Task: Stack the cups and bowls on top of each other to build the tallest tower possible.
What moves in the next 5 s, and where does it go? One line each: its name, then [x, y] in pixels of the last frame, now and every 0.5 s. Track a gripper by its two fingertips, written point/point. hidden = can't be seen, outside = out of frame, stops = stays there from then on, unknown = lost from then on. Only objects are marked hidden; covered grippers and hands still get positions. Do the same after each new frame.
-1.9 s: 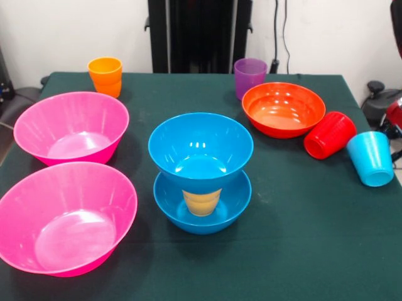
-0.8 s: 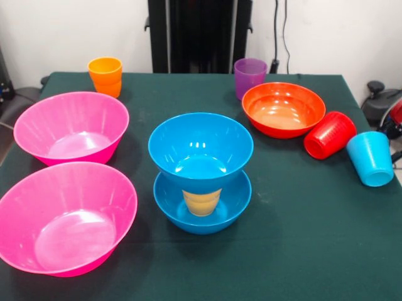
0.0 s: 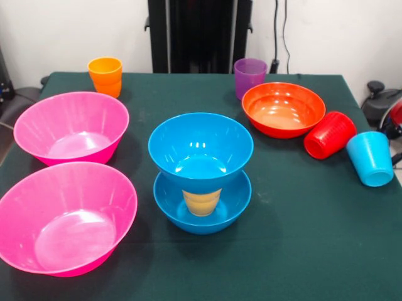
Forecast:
light blue cup: [371, 158] [365, 161] [353, 164] [347, 167] [342, 169] [341, 169] [342, 167] [343, 164] [344, 162] [352, 161] [360, 155]
gripper: [388, 163]/[375, 147] [384, 170]/[370, 152] [382, 167]/[365, 149] [363, 181]/[346, 163] [358, 201]/[339, 183] [358, 207]/[340, 189] [358, 204]/[341, 186] [360, 192]/[346, 176] [352, 182]/[352, 182] [360, 182]/[360, 182] [374, 180]/[374, 180]

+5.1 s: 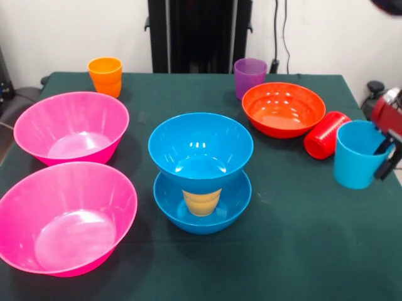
light blue cup: [362, 154] [381, 108] [397, 52] [376, 19] [322, 10] [281, 24] [261, 41] [254, 53] [256, 70] [241, 82] [214, 93]
gripper: [375, 177]/[375, 177] outside outside outside outside [311, 28]/[311, 28] [284, 61]/[284, 61] [278, 73]/[278, 73] [280, 89]/[280, 89] [267, 101]/[267, 101] [236, 114]/[236, 114]

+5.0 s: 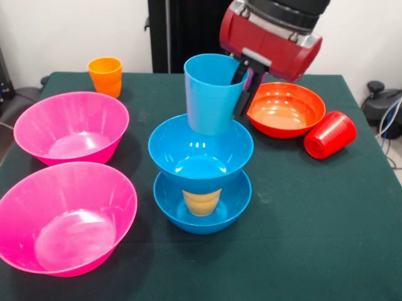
light blue cup: [214, 93] [205, 107] [204, 120] [203, 128] [202, 133] [202, 136] [204, 141] [206, 146] stops
gripper: [235, 115]/[235, 115] [226, 128]/[226, 128] [223, 140]/[223, 140] [221, 146]/[221, 146] [220, 152]/[220, 152] [219, 153]/[219, 153] [222, 159]/[222, 159] [224, 165]/[224, 165] stops

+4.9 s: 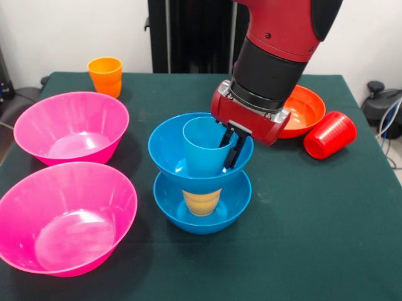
gripper: [226, 166]/[226, 166] [226, 166]/[226, 166] [239, 173]/[215, 160] [239, 170]/[215, 157] [240, 167]/[217, 154] [247, 149]/[222, 135] [264, 120]/[237, 106] [297, 107]/[269, 94] [333, 97]/[305, 84] [327, 87]/[300, 73] [279, 89]/[254, 74]

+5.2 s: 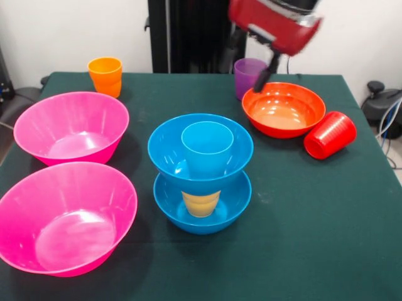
light blue cup: [207, 153] [207, 153] [207, 153] [207, 153] [207, 153] [207, 153] [207, 153] [207, 153] [207, 153] [199, 142] [198, 141]
blue bowl: [200, 154] [200, 154] [200, 154] [200, 154] [200, 154] [200, 154] [200, 154] [200, 154] [200, 154] [197, 146] [196, 145]
gripper: [268, 90]/[242, 74] [202, 86]/[179, 69] [172, 84]/[150, 66] [160, 87]/[138, 69] [146, 104]/[124, 86] [133, 121]/[112, 103] [120, 125]/[100, 107] [114, 131]/[94, 114] [123, 153]/[104, 137] [131, 159]/[113, 145] [131, 157]/[113, 143]

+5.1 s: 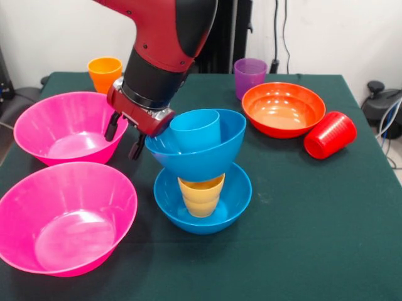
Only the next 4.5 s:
light blue cup: [197, 140] [204, 140] [222, 137] [229, 136] [223, 134] stops
blue bowl: [196, 145] [202, 143] [218, 140] [223, 140] [215, 139] [221, 140] [219, 139] stops
yellow ribbed cup: [201, 191] [203, 186] [212, 184] [215, 184] [209, 182] stops
gripper: [131, 157]/[113, 143] [131, 152]/[113, 138] [135, 142]/[117, 127] [140, 137]/[121, 123] [144, 137]/[125, 123] [149, 129]/[130, 115] [144, 118]/[125, 103] [125, 124]/[107, 109] [123, 143]/[105, 129] [127, 145]/[110, 132]

